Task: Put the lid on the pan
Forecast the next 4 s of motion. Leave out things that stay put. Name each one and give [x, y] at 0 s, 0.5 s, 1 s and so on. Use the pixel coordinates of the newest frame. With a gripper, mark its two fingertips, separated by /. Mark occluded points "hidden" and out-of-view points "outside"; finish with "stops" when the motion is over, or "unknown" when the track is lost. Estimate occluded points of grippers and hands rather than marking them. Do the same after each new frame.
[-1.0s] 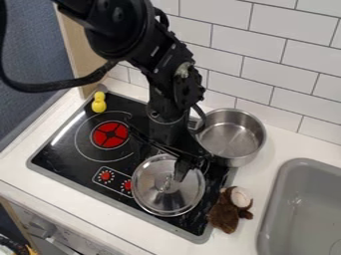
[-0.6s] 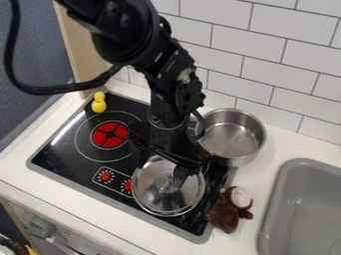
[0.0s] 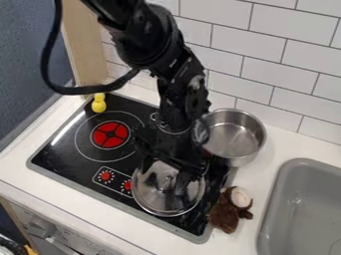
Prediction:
round steel lid: [168, 185] [166, 186] [164, 181] [164, 168] [165, 155] [198, 142] [231, 128] [235, 128] [236, 129]
black robot gripper: [143, 174]/[178, 194] [151, 182]/[171, 192] [156, 181]/[166, 185] [157, 167]/[167, 171] [157, 153]/[167, 157] [191, 139]/[200, 143] [224, 125]/[233, 129] [229, 126]/[238, 131] [230, 127]/[238, 131]

